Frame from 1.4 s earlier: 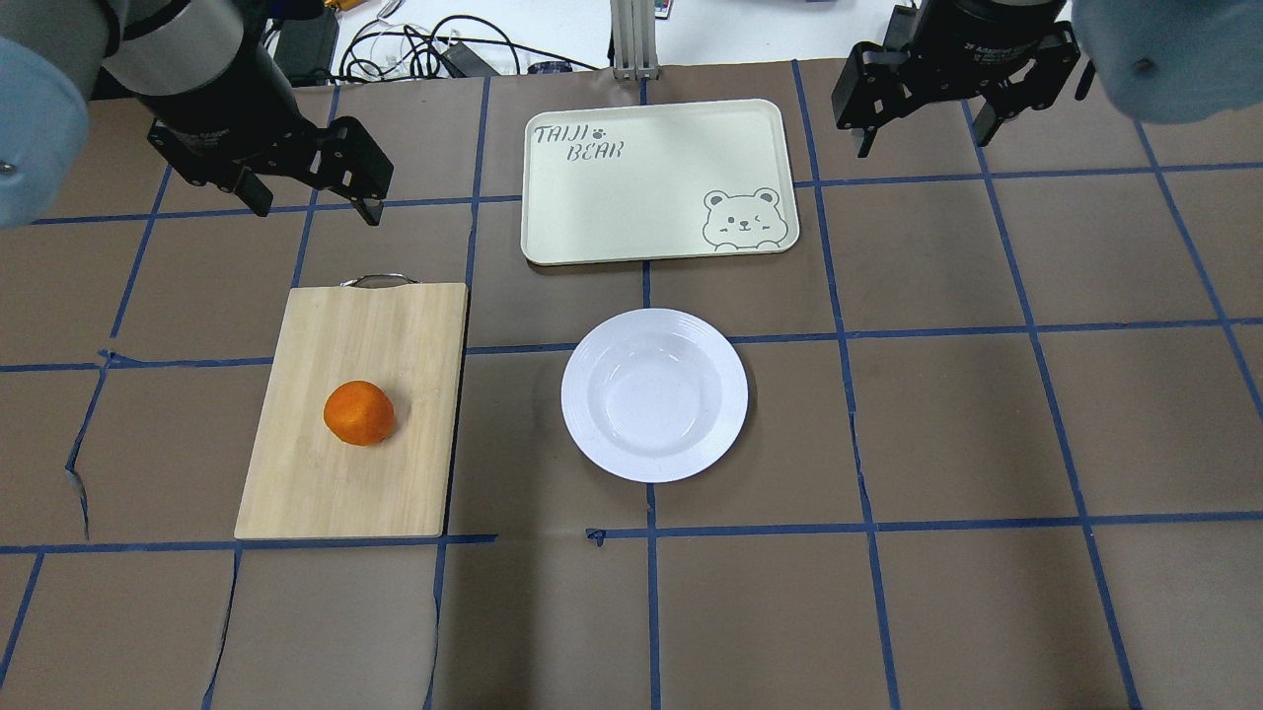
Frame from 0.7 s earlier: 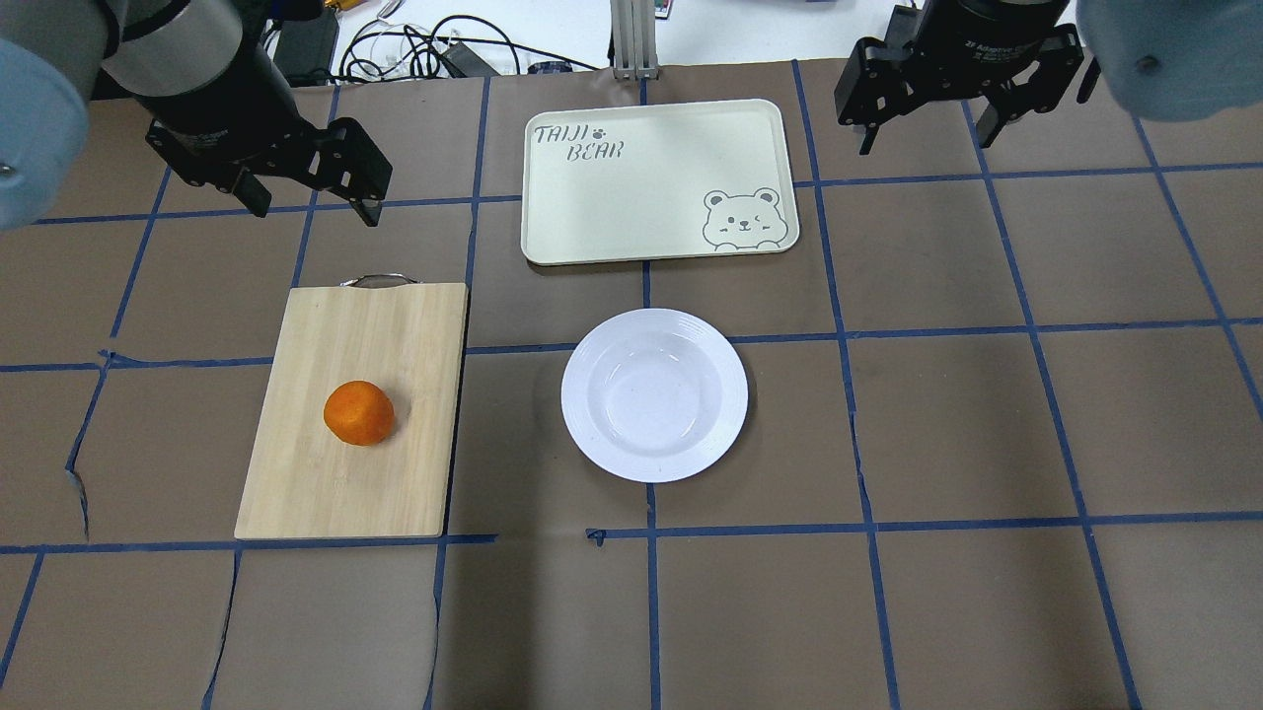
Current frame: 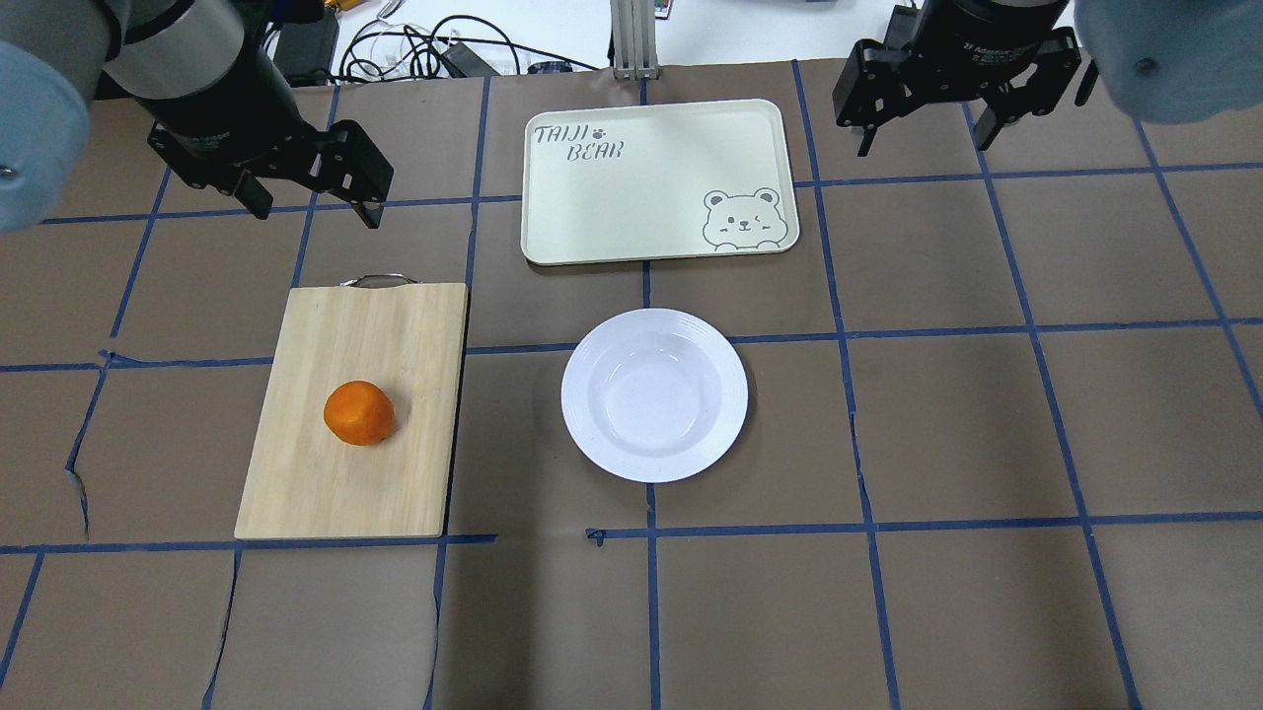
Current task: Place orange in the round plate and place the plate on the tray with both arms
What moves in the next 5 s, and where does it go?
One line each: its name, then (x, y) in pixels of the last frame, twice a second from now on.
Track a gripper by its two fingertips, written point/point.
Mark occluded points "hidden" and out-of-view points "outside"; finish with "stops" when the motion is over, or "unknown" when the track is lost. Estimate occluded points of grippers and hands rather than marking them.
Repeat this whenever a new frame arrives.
orange: (359, 412) (359, 412) (359, 412) (359, 412) (359, 412) (359, 412) (359, 412) (360, 412) (362, 412) (362, 405) (435, 377)
robot's left gripper: (271, 210)/(372, 217) (270, 212)/(371, 220) (265, 214)/(367, 221) (263, 215)/(365, 222) (264, 230)/(365, 238) (284, 323)/(374, 327) (304, 396)/(384, 397) (322, 398)/(396, 402) (331, 407)/(401, 415) (338, 399)/(391, 405) (400, 373)/(457, 370)

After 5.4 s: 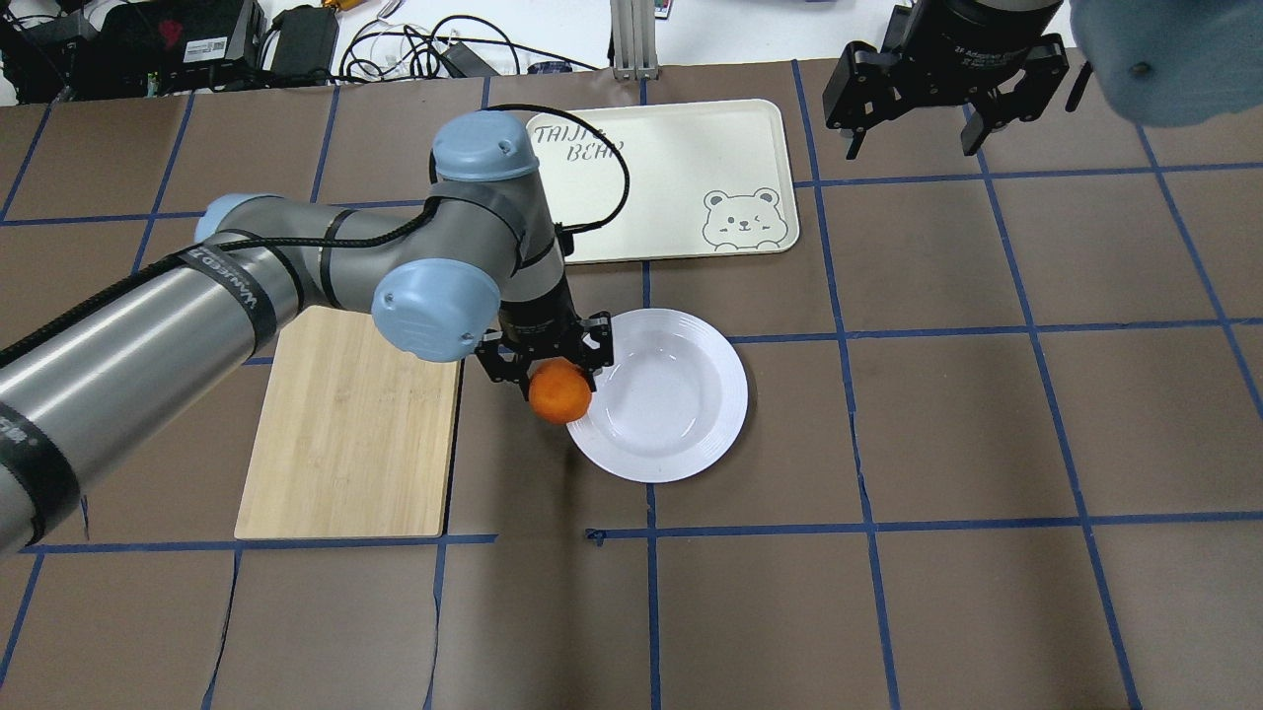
orange: (558, 391) (645, 398) stops
robot's left gripper: (526, 391)/(583, 383) (617, 402)/(673, 388) (608, 385)/(680, 371) (542, 312)/(621, 302) (488, 257)/(579, 248) (472, 235)/(569, 225) (387, 212)/(489, 209) (335, 207)/(437, 205) stops
robot's right gripper: (853, 150)/(961, 147) (852, 150)/(961, 147) (853, 150)/(961, 148) (827, 153)/(928, 160) (774, 243)/(854, 259) (731, 337)/(796, 353) (706, 370)/(766, 391) (691, 386)/(751, 404) (686, 393)/(746, 410) (690, 402)/(737, 415) (700, 407)/(724, 414)

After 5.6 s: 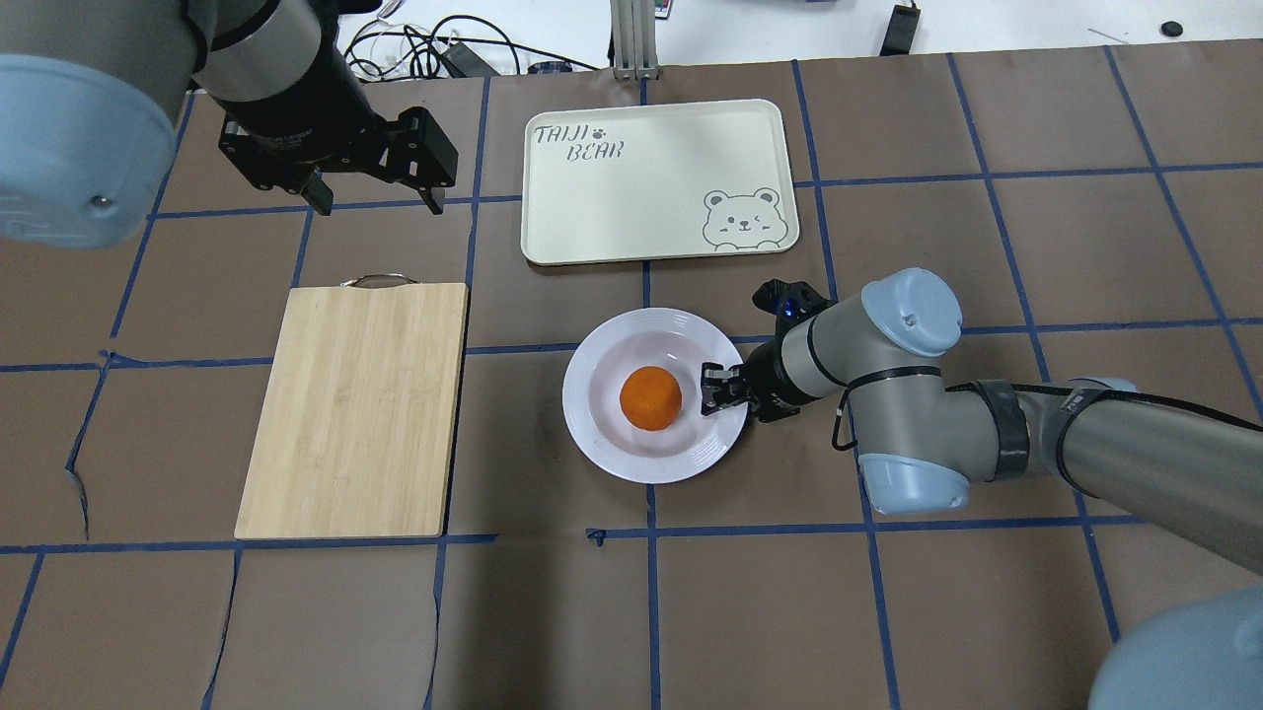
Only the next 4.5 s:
orange: (651, 398) (648, 375) (646, 325) (642, 233) (632, 177) (629, 166) (641, 152) (651, 147) stops
white round plate: (655, 394) (654, 372) (655, 324) (654, 233) (648, 176) stops
robot's right gripper: (708, 407)/(714, 409) (708, 383)/(712, 385) (709, 345)/(713, 347) (705, 233)/(709, 235) (695, 177)/(698, 179) (692, 168)/(703, 175) (727, 120)/(779, 147) (807, 99)/(884, 116) (864, 133)/(969, 137) (886, 175)/(1000, 172)

